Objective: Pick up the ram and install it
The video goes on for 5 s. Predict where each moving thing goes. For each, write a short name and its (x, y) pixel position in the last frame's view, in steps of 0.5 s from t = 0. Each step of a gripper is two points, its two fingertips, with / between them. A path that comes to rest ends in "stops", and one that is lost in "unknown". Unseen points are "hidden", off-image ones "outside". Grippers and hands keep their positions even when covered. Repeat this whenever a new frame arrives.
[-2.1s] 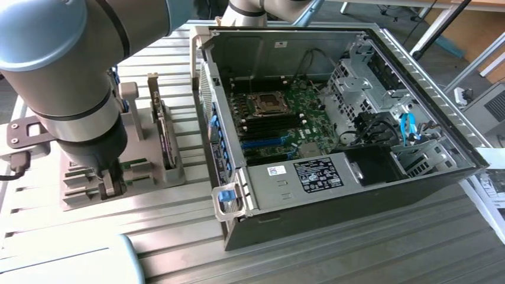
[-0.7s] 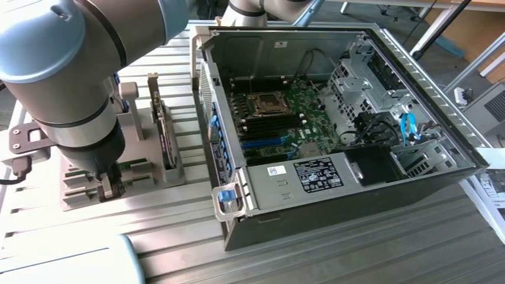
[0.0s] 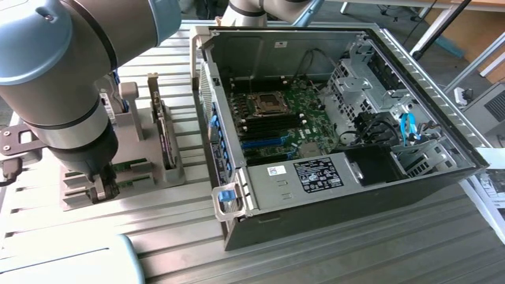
black two-finger gripper: (107, 196)/(104, 183) (107, 193)/(105, 184) (107, 190)/(105, 184) (107, 189)/(106, 185) (107, 189)/(106, 185) (107, 189)/(106, 185) (107, 189)/(106, 185) (107, 189)/(106, 185) (106, 188)/(105, 184) (104, 186)/(103, 182) (102, 183)/(101, 178)

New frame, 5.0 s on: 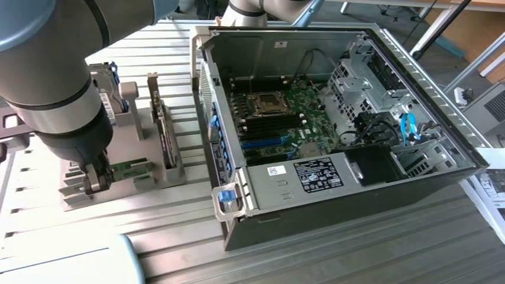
green RAM stick: (104, 180) (100, 175) (96, 170) (92, 164) (87, 157) (82, 149) (76, 140) (70, 134) (70, 128) (78, 125) (86, 121)
black two-finger gripper: (102, 183)/(101, 178) (98, 177)/(97, 173) (94, 172)/(93, 167) (90, 166)/(89, 161) (85, 159)/(84, 154) (80, 151)/(79, 146) (75, 140)/(74, 136) (72, 133)/(71, 128) (74, 127)/(73, 122) (82, 124)/(81, 119) (91, 120)/(90, 115)

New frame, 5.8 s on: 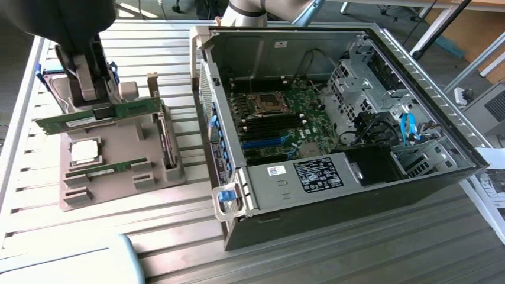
green RAM stick: (99, 116) (114, 115) (129, 113) (144, 112) (160, 111) (177, 110) (193, 109) (210, 108) (227, 106) (241, 105) (258, 104)
black two-finger gripper: (104, 114)/(103, 110) (119, 113)/(119, 108) (135, 112)/(134, 107) (150, 110)/(149, 106) (166, 109)/(165, 104) (183, 108)/(182, 103) (199, 107)/(198, 102) (216, 106)/(215, 101) (232, 105)/(231, 100) (246, 103)/(245, 98) (264, 102)/(263, 97)

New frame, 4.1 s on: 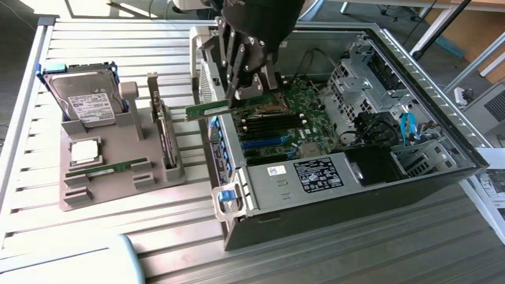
green RAM stick: (230, 106) (243, 105) (263, 103) (287, 102) (305, 101) (315, 101) (326, 100) (329, 99) (328, 95) (326, 88) (325, 82)
black two-finger gripper: (235, 104)/(234, 99) (248, 103)/(247, 98) (269, 102)/(268, 97) (294, 100)/(294, 96) (311, 100)/(310, 96) (322, 99)/(321, 95) (332, 99)/(331, 95) (336, 98)/(335, 94) (334, 94)/(334, 90) (332, 88)/(331, 84) (331, 82)/(330, 78)

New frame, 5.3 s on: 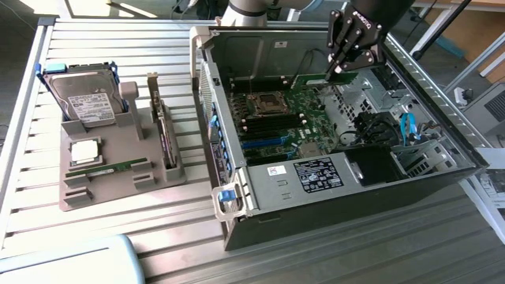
green RAM stick: (325, 79) (324, 77) (323, 74) (323, 73) (322, 74) (321, 77) (319, 80) (316, 83) (313, 86) (310, 89) (307, 92)
black two-finger gripper: (330, 78)/(329, 74) (329, 76)/(328, 72) (328, 74)/(327, 70) (327, 73)/(327, 69) (327, 73)/(326, 69) (325, 76)/(324, 72) (323, 78)/(322, 75) (320, 81)/(319, 78) (317, 84)/(316, 81) (314, 87)/(313, 84) (310, 91)/(309, 87)

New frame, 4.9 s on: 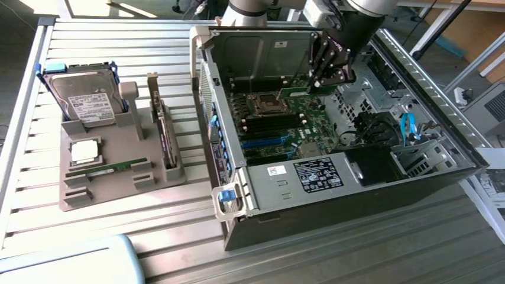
green RAM stick: (308, 92) (304, 95) (300, 97) (295, 100) (289, 103) (285, 105) (283, 109) (281, 112) (279, 115) (278, 117) (277, 118)
black two-finger gripper: (311, 90)/(310, 87) (307, 93)/(307, 90) (304, 96)/(303, 93) (299, 99)/(298, 96) (294, 102)/(293, 99) (291, 105)/(290, 101) (288, 108)/(288, 105) (286, 111)/(286, 108) (285, 114)/(284, 111) stops

